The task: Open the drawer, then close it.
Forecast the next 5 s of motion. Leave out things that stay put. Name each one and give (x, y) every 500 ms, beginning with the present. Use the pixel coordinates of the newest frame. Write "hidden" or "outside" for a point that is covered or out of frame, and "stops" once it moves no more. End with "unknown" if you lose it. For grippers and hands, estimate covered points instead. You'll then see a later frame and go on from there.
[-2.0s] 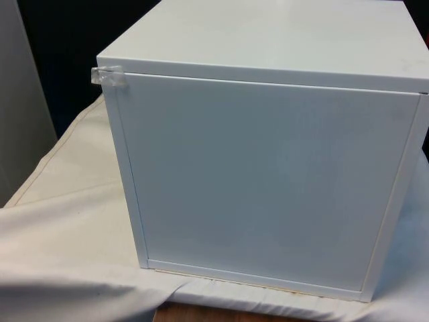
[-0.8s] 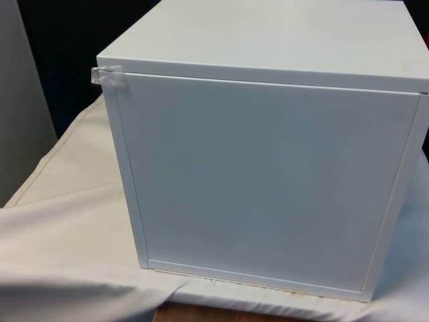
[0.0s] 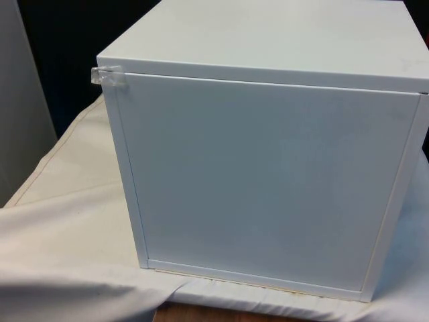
white metal cabinet: (264, 143) (264, 143) (264, 143) (264, 143) (264, 143) (263, 144) (260, 148) (258, 150) stops

